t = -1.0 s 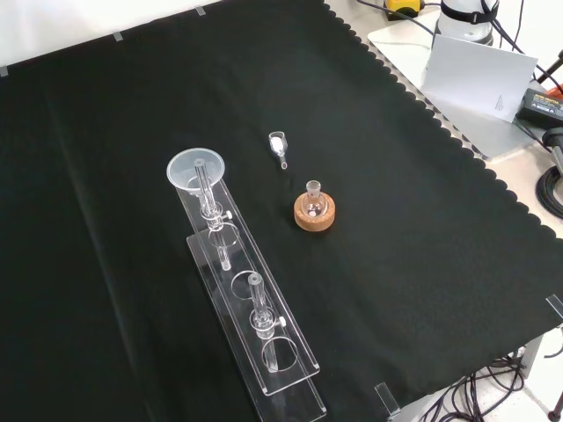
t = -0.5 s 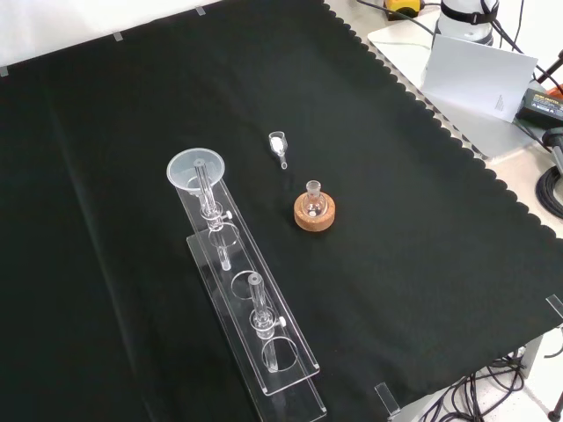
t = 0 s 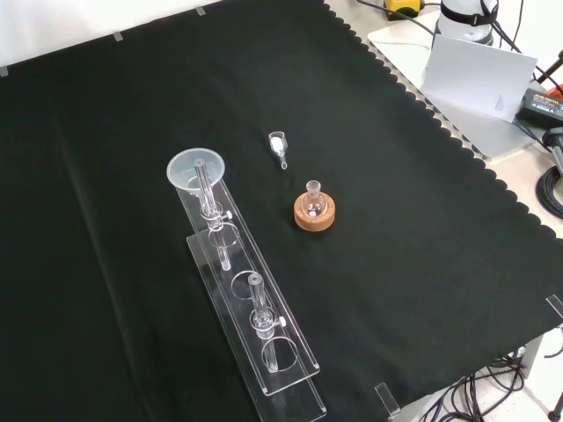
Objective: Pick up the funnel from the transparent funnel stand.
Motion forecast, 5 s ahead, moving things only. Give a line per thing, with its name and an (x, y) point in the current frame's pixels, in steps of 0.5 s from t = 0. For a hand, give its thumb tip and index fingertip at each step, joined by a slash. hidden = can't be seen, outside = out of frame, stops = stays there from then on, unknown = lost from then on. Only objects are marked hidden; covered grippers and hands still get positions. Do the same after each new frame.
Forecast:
five-fingered robot hand: outside outside outside (274, 67)/(158, 37) (262, 106)/(150, 89) (256, 136)/(148, 128) (258, 159)/(153, 158) (259, 173)/(157, 174) (254, 180)/(154, 177) (248, 184)/(150, 178) (242, 189)/(145, 179)

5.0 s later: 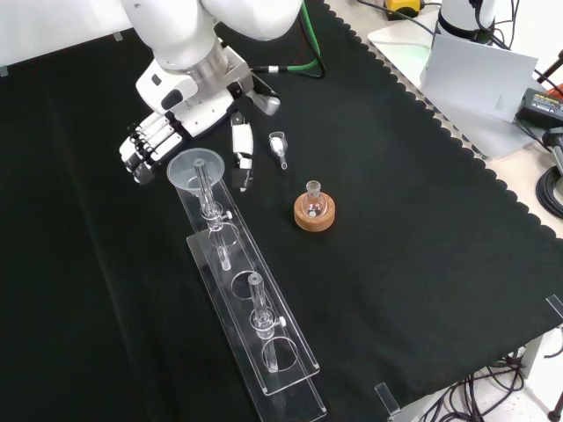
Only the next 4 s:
translucent plastic funnel: (195, 171) (195, 171) (195, 171) (195, 171) (195, 172) (194, 174) (193, 178) (197, 171) (199, 149)
transparent funnel stand: (251, 301) (251, 301) (251, 301) (251, 301) (251, 301) (249, 304) (246, 311) stops
five-fingered robot hand: (242, 189)/(145, 179) (241, 189)/(144, 178) (239, 192)/(144, 181) (235, 193)/(147, 186) (231, 193)/(151, 189) (228, 193)/(154, 189) (227, 200)/(156, 192) (228, 197)/(162, 189) (231, 173)/(163, 164)

